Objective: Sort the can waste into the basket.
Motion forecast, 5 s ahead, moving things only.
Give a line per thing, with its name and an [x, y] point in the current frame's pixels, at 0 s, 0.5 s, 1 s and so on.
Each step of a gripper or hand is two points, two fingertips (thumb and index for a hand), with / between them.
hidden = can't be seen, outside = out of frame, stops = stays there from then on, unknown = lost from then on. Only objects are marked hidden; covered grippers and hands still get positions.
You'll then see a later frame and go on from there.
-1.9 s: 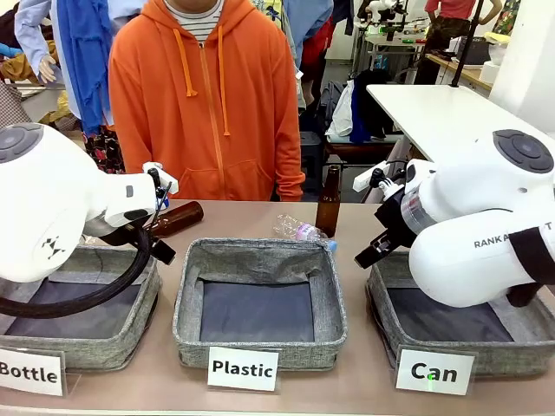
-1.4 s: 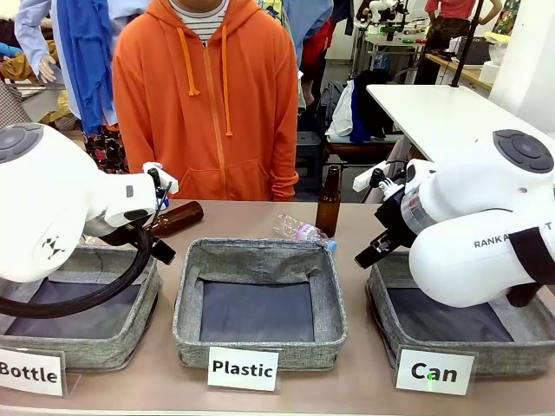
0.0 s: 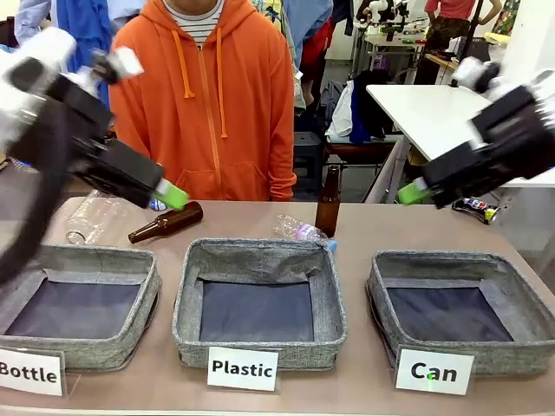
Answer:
brown glass bottle: [168, 222] [168, 222] [168, 222] [168, 222] [168, 222] [165, 219] [147, 205] [104, 240] [79, 298] [78, 302] [76, 307]
hand on the right: outside outside [225, 161]/[226, 176] [200, 175]/[202, 187] [185, 195]/[185, 210] [171, 207]/[168, 224] [161, 192]/[156, 206] [126, 220]/[120, 238] [76, 285]/[72, 306] [94, 235]/[82, 250] [196, 180]/[191, 188]
robot's left gripper: [170, 194]/[144, 197] outside outside outside outside [85, 152]/[75, 173] outside/[1, 145] outside outside outside outside
robot's right gripper: [439, 203]/[410, 192] outside outside outside stops

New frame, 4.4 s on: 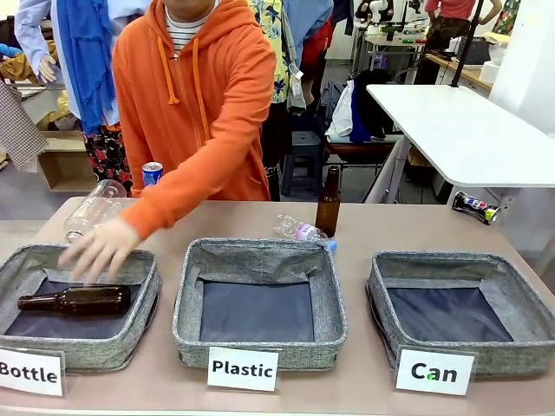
brown glass bottle: [79, 301] [76, 306] [73, 311] stops
large clear plastic bottle: [95, 212] [95, 212] [95, 212] [95, 212] [95, 212] [95, 212] [95, 212] [95, 212] [95, 213] [135, 175] [176, 208]
hand on the left: outside outside outside outside outside outside [146, 172]/[137, 183] [113, 175]/[85, 186] [118, 204]/[73, 208] [140, 158]/[120, 176] [165, 165]/[155, 186]
hand on the right: [74, 246]/[60, 263] [176, 191]/[169, 201] [251, 186]/[254, 191] outside outside outside outside outside outside outside outside
robot's left gripper: outside outside [77, 179]/[63, 185] [114, 193]/[97, 189] [114, 189]/[102, 183] [116, 179]/[115, 162] [6, 161]/[19, 142] outside outside outside outside

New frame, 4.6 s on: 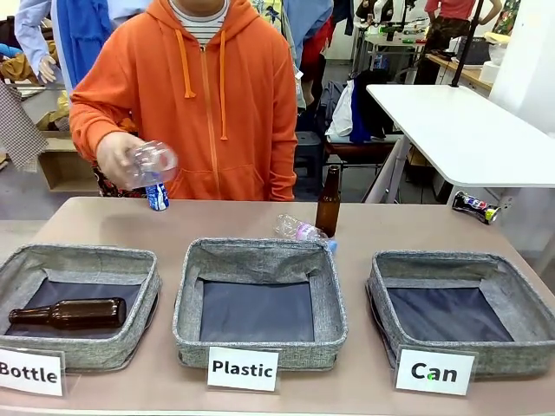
large clear plastic bottle: [145, 166] [184, 218] [222, 271] [261, 323] stops
hand on the left: [145, 146]/[132, 167] [171, 170]/[161, 190] [196, 194]/[191, 213] [222, 218]/[220, 237] [163, 132]/[167, 141] outside outside outside outside outside outside
hand on the right: outside outside outside outside outside outside outside outside [267, 187]/[271, 198] [305, 180]/[343, 170] [311, 200]/[342, 194]
robot's left gripper: outside outside outside outside outside outside [82, 204]/[81, 184] [122, 203]/[122, 183] [131, 196]/[133, 180] [137, 196]/[139, 181] [153, 190]/[151, 177]

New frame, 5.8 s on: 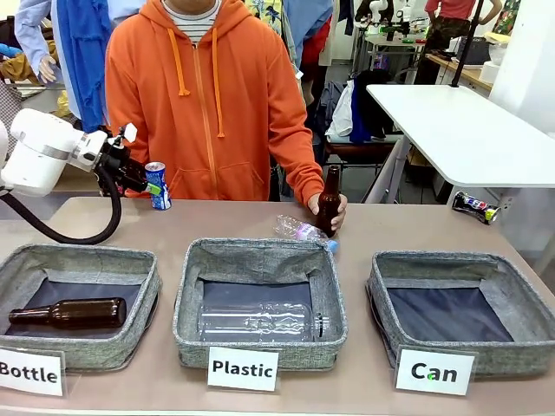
brown glass bottle: [72, 314] [72, 314] [72, 314] [72, 314] [72, 315] [70, 317] [70, 319] [62, 325] [60, 328] stops
blue drink can: [158, 186] [158, 184] [113, 169] [44, 147] hidden hidden hidden [92, 199] [250, 206] [405, 237] [438, 253]
brown glass bottle: [329, 204] [283, 183] [222, 180] [142, 220] [100, 264] [102, 282] [99, 292] [93, 300] [91, 304] stops
hand on the right: [316, 212]/[340, 209] [268, 191]/[291, 186] [213, 179]/[223, 184] [142, 207]/[135, 229] [97, 239]/[90, 262] [100, 223]/[91, 244] [200, 136]/[196, 138] [264, 186]/[268, 192] outside outside outside
robot's left gripper: [163, 193]/[163, 185] [169, 194]/[170, 188] [141, 180]/[145, 175] outside outside outside outside [56, 218]/[72, 204] [285, 216]/[290, 204] [410, 255]/[410, 240] [447, 272]/[445, 257]

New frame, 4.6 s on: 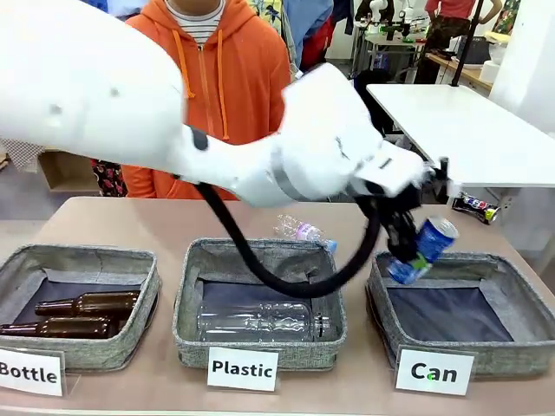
blue drink can: [422, 250] [441, 254] [425, 284] [433, 295] [440, 307] [447, 316] stops
small plastic bottle with blue cap: [304, 233] [304, 233] [304, 233] [303, 233] [302, 234] [301, 234] [301, 211] [289, 224] [272, 259] [259, 287] [257, 293]
hand on the right: outside outside outside outside outside [282, 217]/[291, 237] [280, 192]/[293, 214] [263, 204]/[280, 233] [249, 228]/[270, 261] [246, 236]/[267, 268] [247, 162]/[263, 186]
robot's left gripper: [424, 266]/[423, 251] [446, 272]/[443, 257] [441, 277]/[438, 255] [441, 283]/[440, 247] [456, 281]/[446, 244] [342, 178]/[327, 162] [43, 146]/[72, 163] outside outside stops
robot's right gripper: outside outside outside outside outside outside [522, 202]/[542, 149] [462, 197]/[471, 149] [459, 197]/[471, 148] [459, 197]/[471, 148] [473, 191]/[457, 178]

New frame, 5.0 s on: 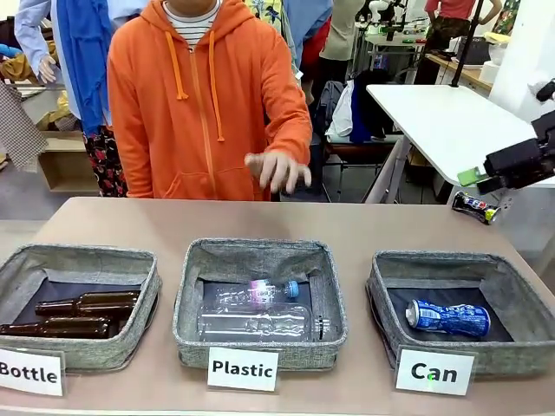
crushed black soda can: [475, 208] [475, 208] [475, 208] [475, 208] [475, 208] [475, 208] [475, 208] [475, 208] [475, 208] [477, 206] [490, 198]
hand on the right: [247, 162]/[263, 186] [277, 149]/[285, 159] outside outside outside outside outside outside outside outside outside
robot's right gripper: [473, 191]/[457, 178] [551, 155]/[511, 168] [547, 161]/[508, 175] [519, 173]/[498, 192] [503, 172]/[488, 194] [488, 182]/[473, 202] [484, 185]/[471, 205] [480, 195]/[469, 214] [474, 210]/[473, 213] [475, 210]/[473, 217] [485, 193]/[484, 199]

